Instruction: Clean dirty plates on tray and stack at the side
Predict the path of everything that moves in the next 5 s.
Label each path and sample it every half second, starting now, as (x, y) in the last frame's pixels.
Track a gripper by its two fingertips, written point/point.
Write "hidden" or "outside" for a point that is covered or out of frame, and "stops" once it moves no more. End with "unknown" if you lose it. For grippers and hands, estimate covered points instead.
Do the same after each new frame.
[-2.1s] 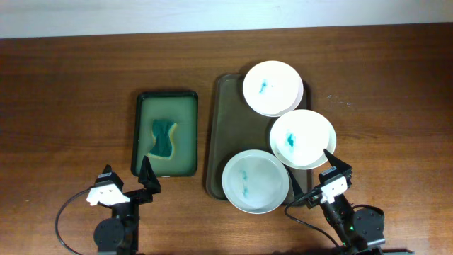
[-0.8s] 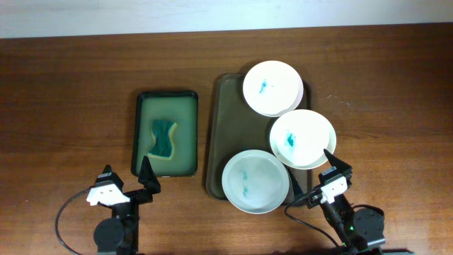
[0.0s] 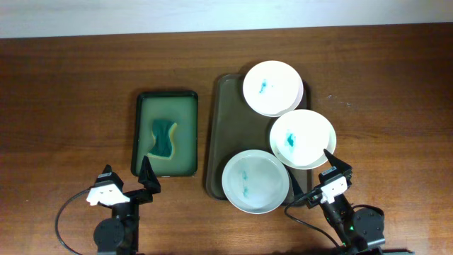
green and yellow sponge: (163, 140) (163, 140) (163, 140) (163, 140) (163, 140) (163, 140) (163, 140) (164, 140) (165, 140) (168, 134) (171, 127)
robot's left gripper: (111, 166)/(145, 157) (111, 166)/(145, 157) (111, 166)/(145, 157) (110, 165)/(144, 157) (122, 162)/(156, 159) (113, 140)/(152, 136) (135, 138)/(162, 134) (167, 140)/(167, 140) (157, 136)/(171, 134) (166, 140)/(166, 140) (177, 108)/(177, 108)
robot's right gripper: (290, 168)/(323, 151) (290, 168)/(323, 151) (290, 168)/(323, 151) (290, 168)/(323, 151) (288, 168)/(321, 150) (299, 158)/(335, 139) (275, 140)/(302, 129) (277, 145)/(295, 138) (291, 141)/(310, 141) (313, 143)/(339, 150) (328, 138)/(344, 144)

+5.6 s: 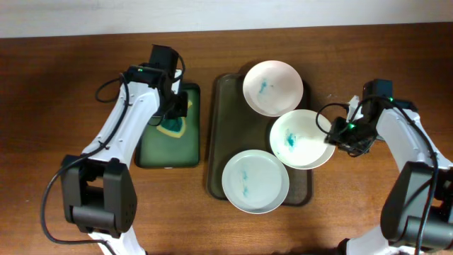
green and yellow sponge: (175, 118) (240, 123) (281, 129) (278, 138) (282, 138) (272, 137) (262, 136) (258, 135) (246, 132) (236, 130) (197, 132)
cream white plate: (303, 139) (299, 136) (293, 135) (286, 140) (287, 145) (276, 141) (265, 137) stops
pale blue plate: (256, 181) (254, 182) (251, 184) (247, 189) (248, 193) (247, 195) stops
robot's left gripper: (175, 113)/(175, 113) (242, 102)/(242, 102) (292, 127)/(292, 127) (263, 132)/(263, 132) (289, 136)/(289, 136) (268, 132)/(268, 132) (265, 130)/(265, 130) (256, 131)/(256, 131) (241, 127)/(241, 127) (235, 122)/(235, 122) (186, 111)/(186, 111)
robot's right gripper: (325, 141)/(337, 146) (326, 141)/(326, 141) (322, 146)/(322, 146) (314, 147)/(315, 147) (317, 147)/(317, 147) (310, 148)/(316, 150) (288, 141)/(293, 142) (292, 145)/(292, 145) stops

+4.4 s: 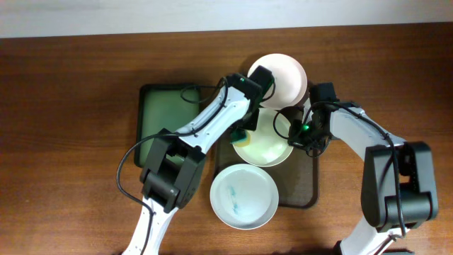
green and yellow sponge: (243, 130) (205, 132) (166, 134) stops
cream white plate: (263, 137) (264, 138) (265, 138) (287, 125) (292, 122) (289, 117) (289, 112) (289, 108) (293, 108) (311, 107) (330, 107)
robot's left gripper: (236, 126)/(236, 126) (203, 116)/(203, 116) (159, 126)/(169, 125) (135, 116)/(172, 110) stops
robot's right gripper: (292, 145)/(292, 145) (293, 146)/(293, 146) (294, 145)/(294, 145) (319, 129)/(320, 129) (321, 121)/(321, 121) (317, 112)/(317, 112) (315, 103)/(315, 103) (312, 102)/(312, 102) (312, 102)/(312, 102) (311, 101)/(312, 101) (332, 117)/(333, 117)

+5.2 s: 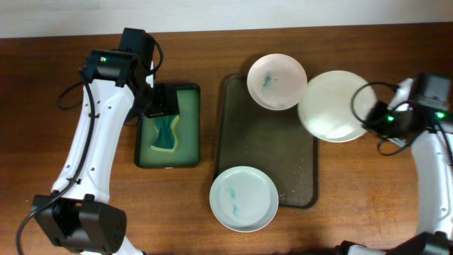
green and yellow sponge: (166, 133) (166, 133) (166, 133) (166, 133) (166, 133) (166, 133) (166, 133) (167, 134) (170, 130) (185, 124) (239, 132)
cream white plate: (338, 106) (352, 123) (367, 139) stops
pale blue plate: (244, 199) (244, 199) (244, 199) (247, 191) (255, 169) (261, 154) stops
robot's left gripper: (135, 117)/(173, 110) (135, 117)/(173, 110) (136, 117)/(173, 110) (136, 117)/(173, 110) (137, 117)/(174, 111) (152, 129)/(175, 125) (160, 135)/(177, 132) (168, 138)/(168, 138) (168, 132)/(168, 132) (184, 115)/(184, 115) (247, 137)/(247, 137)
robot's right gripper: (367, 123)/(367, 123) (388, 156)/(391, 159) (327, 140)/(342, 145) (274, 203)/(285, 203) (292, 148)/(292, 148) (289, 141)/(302, 143) (292, 143)/(305, 144) (294, 145)/(308, 146) (303, 148)/(312, 149) (287, 152)/(294, 153) (288, 153)/(288, 153)

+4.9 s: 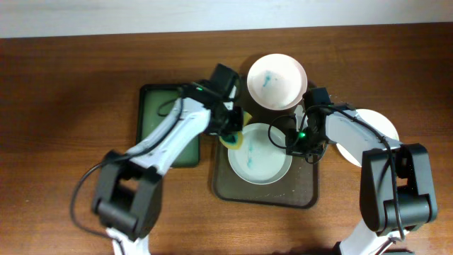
green and yellow sponge: (234, 130) (256, 143) (263, 148) (252, 151) (250, 145) (262, 150) (224, 128) (195, 128) (175, 149) stops
pale blue plate: (260, 154) (261, 153) (259, 152) (256, 148) (257, 147) (260, 145) (257, 144) (264, 141) (275, 135) (278, 136) (286, 131)
robot's left gripper: (235, 128)/(235, 128) (258, 144)/(258, 144) (269, 149)/(269, 149) (250, 151)/(250, 151) (243, 137)/(243, 137) (274, 154)/(274, 154) (229, 132)/(229, 132) (175, 131)/(179, 131) (154, 140)/(176, 134) (144, 131)/(178, 123) (144, 131)/(178, 123)
robot's right gripper: (288, 153)/(288, 153) (289, 153)/(289, 153) (288, 152)/(288, 152) (284, 152)/(285, 152) (286, 152)/(286, 152) (289, 152)/(289, 152) (285, 151)/(285, 151) (287, 154)/(287, 154) (307, 135)/(308, 135) (306, 134)/(306, 134) (316, 124)/(316, 124)

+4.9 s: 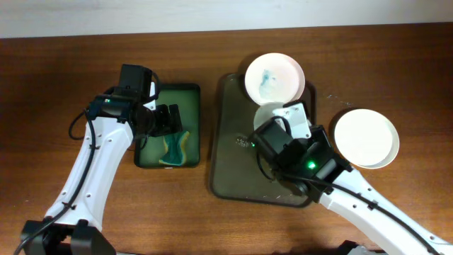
pale blue plate: (283, 133) (297, 122) (297, 123) (298, 123) (304, 121) (332, 120) (367, 137) stops
pale pink plate: (275, 81) (275, 81) (275, 81) (275, 81) (275, 81) (275, 81) (275, 81) (275, 81) (275, 88) (273, 123) (257, 149)
robot's right gripper: (314, 130)/(314, 130) (325, 118)/(325, 118) (326, 118)/(326, 118) (327, 118)/(327, 118) (327, 118)/(327, 118) (382, 130)/(382, 130) (391, 144)/(401, 159) (303, 85)/(320, 85) (300, 91)/(301, 91) (301, 130)/(301, 130) (288, 135)/(301, 136)

